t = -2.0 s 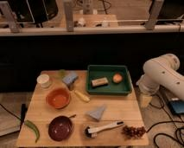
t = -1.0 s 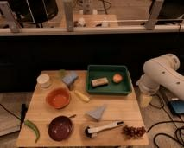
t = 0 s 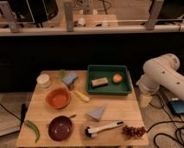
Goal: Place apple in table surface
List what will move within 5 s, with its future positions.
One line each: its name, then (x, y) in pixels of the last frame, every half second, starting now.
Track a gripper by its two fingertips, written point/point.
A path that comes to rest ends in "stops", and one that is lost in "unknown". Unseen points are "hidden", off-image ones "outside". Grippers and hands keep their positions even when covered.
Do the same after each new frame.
robot's right gripper: (141, 106)/(136, 85) (141, 106)/(136, 85) (140, 104)/(134, 84) (136, 102)/(128, 82) (132, 97)/(124, 79) (130, 94)/(121, 76) (127, 91)/(118, 74) (123, 89)/(113, 73) (123, 88)/(112, 73) (122, 87)/(110, 73) (122, 87)/(109, 73)

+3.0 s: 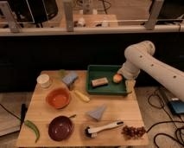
robot's right gripper: (127, 91)/(118, 74) (123, 89)/(113, 73) (123, 88)/(112, 73) (122, 87)/(110, 73) (122, 87)/(109, 73) (122, 87)/(109, 74) (123, 87)/(110, 75) (124, 87)/(110, 75) (124, 87)/(111, 76) (123, 87)/(111, 74) (121, 86)/(110, 72)

